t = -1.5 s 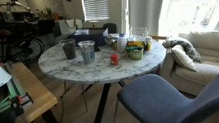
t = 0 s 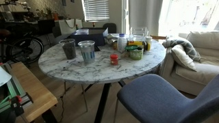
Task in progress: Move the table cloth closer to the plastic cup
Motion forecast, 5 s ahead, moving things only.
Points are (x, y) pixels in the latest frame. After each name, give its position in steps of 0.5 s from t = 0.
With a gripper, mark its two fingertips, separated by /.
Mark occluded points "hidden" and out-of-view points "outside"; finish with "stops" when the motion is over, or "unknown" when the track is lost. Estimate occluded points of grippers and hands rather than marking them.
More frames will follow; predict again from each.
grey and white patterned cloth: (115, 39) (115, 39) (115, 39) (115, 39) (115, 39) (115, 39) (115, 39) (115, 39) (114, 35) (114, 31) (114, 20)
gripper: (73, 2)/(65, 6) (85, 10)/(79, 10) (104, 12)/(99, 11) (107, 14)/(101, 13) (106, 20)/(102, 18) (109, 30)/(108, 28) (113, 35)/(113, 33) (111, 39)/(112, 39) (110, 36)/(110, 36) (111, 23)/(111, 23) (112, 5)/(112, 5)

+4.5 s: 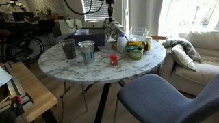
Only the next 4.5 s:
grey and white patterned cloth: (114, 30) (114, 20) (112, 14) (104, 18) (93, 24) (84, 32) (90, 38) (94, 43) (96, 44) (96, 45)
gripper: (111, 22)/(111, 22) (111, 4)/(112, 4) outside outside (88, 7)/(88, 7) (81, 19)/(80, 19) (89, 29)/(89, 29) (97, 38)/(97, 38) (102, 45)/(101, 45) (102, 36)/(99, 36)

